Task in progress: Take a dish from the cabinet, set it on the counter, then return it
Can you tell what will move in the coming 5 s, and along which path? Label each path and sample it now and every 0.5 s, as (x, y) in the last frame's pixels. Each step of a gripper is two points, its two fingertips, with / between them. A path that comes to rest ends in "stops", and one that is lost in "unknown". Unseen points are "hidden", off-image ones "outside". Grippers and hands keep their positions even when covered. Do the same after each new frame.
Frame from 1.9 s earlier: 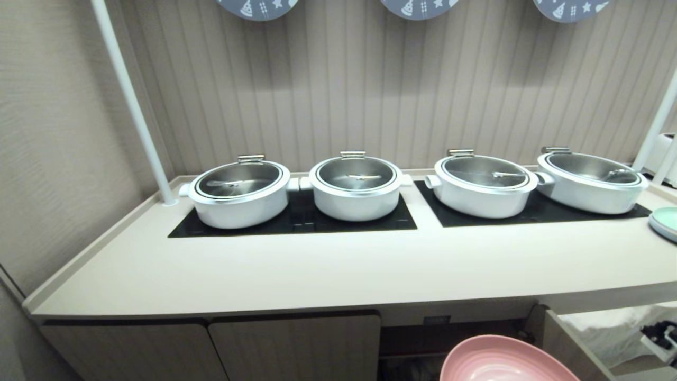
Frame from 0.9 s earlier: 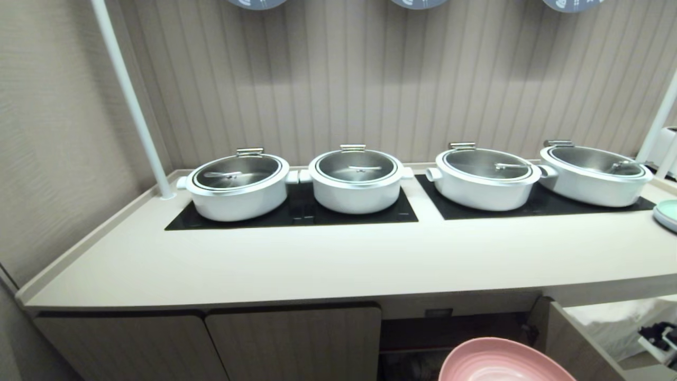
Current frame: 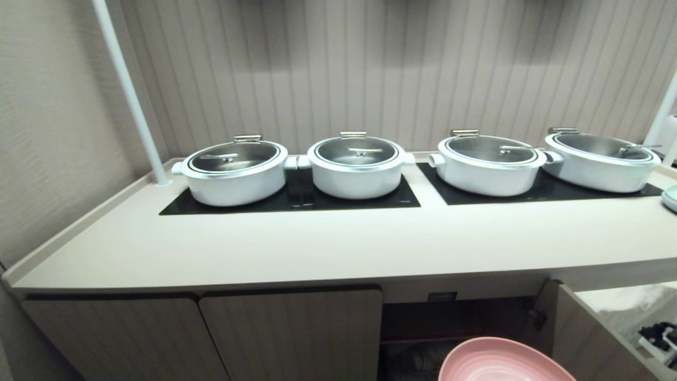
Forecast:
pink plate: (516, 380) (516, 380) (516, 380) (516, 380) (516, 380) (516, 380) (515, 380) (514, 380) (512, 380) (508, 372) (500, 353)
robot's right gripper: outside outside outside outside outside outside outside outside outside outside (571, 370)/(574, 372)

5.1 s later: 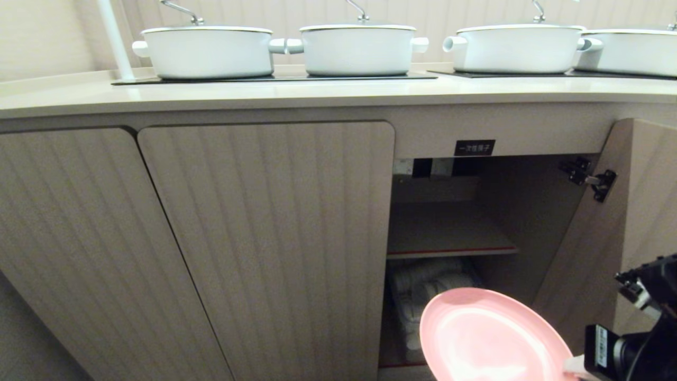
pink plate: (497, 348) (502, 339) (489, 317) (471, 288) (460, 270) (454, 255) (448, 247) (447, 242) (444, 236) stops
robot's right gripper: (568, 367)/(572, 369) (568, 355)/(571, 357) (549, 335)/(553, 337) (523, 301)/(526, 303) (510, 287)/(512, 289) (496, 271)/(499, 273) (488, 261)/(490, 263) (485, 256)/(487, 258) (482, 248)/(484, 250) stops

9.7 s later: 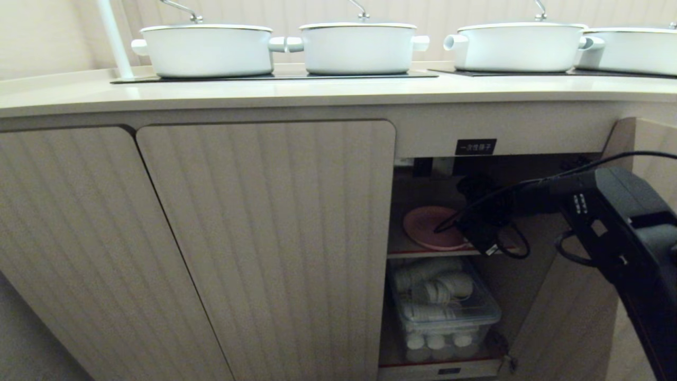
robot's right gripper: (468, 242)/(470, 243) (468, 240)/(469, 242) (467, 240)/(469, 242) (464, 237)/(471, 244) (459, 231)/(480, 251) (457, 228)/(485, 251) (458, 223)/(491, 243) (454, 211)/(490, 227) (451, 204)/(488, 215) (459, 203)/(479, 208) (469, 205)/(471, 206)

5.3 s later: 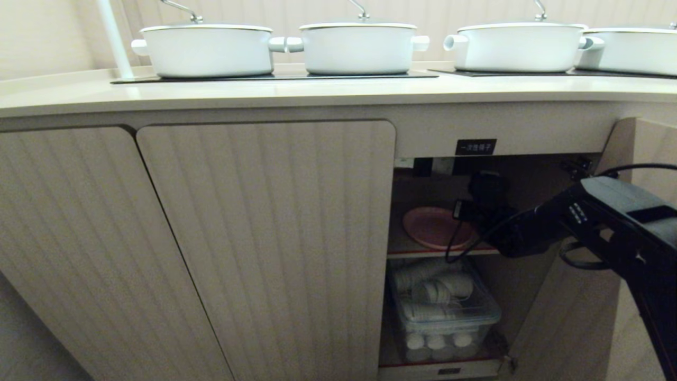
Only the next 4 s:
robot's right gripper: (472, 205)/(473, 206) (473, 210)/(474, 210) (479, 215)/(481, 215) (487, 219)/(489, 219) (491, 226)/(493, 226) (503, 243)/(504, 243) (518, 260)/(520, 260) (537, 292)/(539, 292) (549, 307)/(551, 307)

